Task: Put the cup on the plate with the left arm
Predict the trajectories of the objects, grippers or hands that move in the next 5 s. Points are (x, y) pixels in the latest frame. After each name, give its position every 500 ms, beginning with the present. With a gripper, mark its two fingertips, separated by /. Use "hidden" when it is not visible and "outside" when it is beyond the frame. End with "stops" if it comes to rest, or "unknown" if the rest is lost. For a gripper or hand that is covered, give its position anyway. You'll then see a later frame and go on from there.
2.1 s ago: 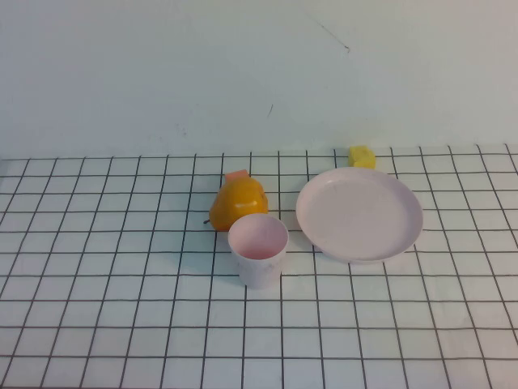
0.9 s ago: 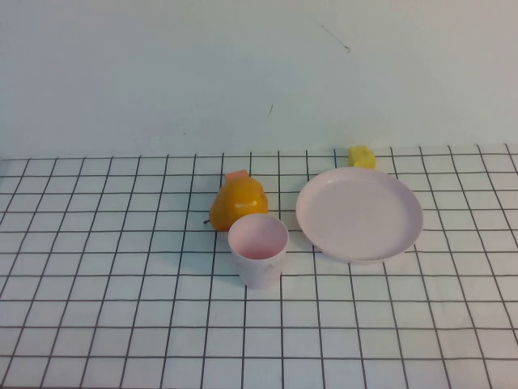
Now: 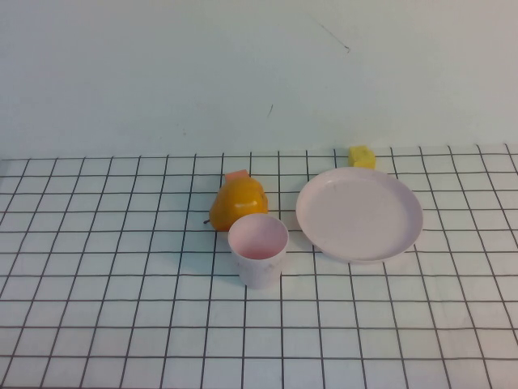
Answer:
pink cup: (258, 250) (258, 250) (258, 250) (258, 250) (258, 250) (258, 250) (258, 250) (266, 247) (280, 242) (310, 205) (344, 178)
robot's left gripper: outside outside outside outside outside (112, 248)/(128, 247) (200, 196)/(229, 201) (217, 223)/(244, 230) (232, 242)/(234, 242) (288, 180)/(288, 180) (328, 168)/(328, 168)

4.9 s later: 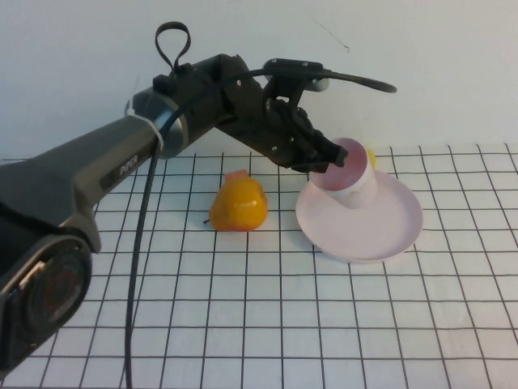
pink cup: (345, 173) (342, 201) (354, 194) (346, 186) stops
robot's left gripper: (326, 165)/(326, 165) (329, 193)/(330, 193) (331, 185)/(343, 189) (321, 140)/(356, 151) (269, 64)/(270, 65) outside outside outside outside outside outside

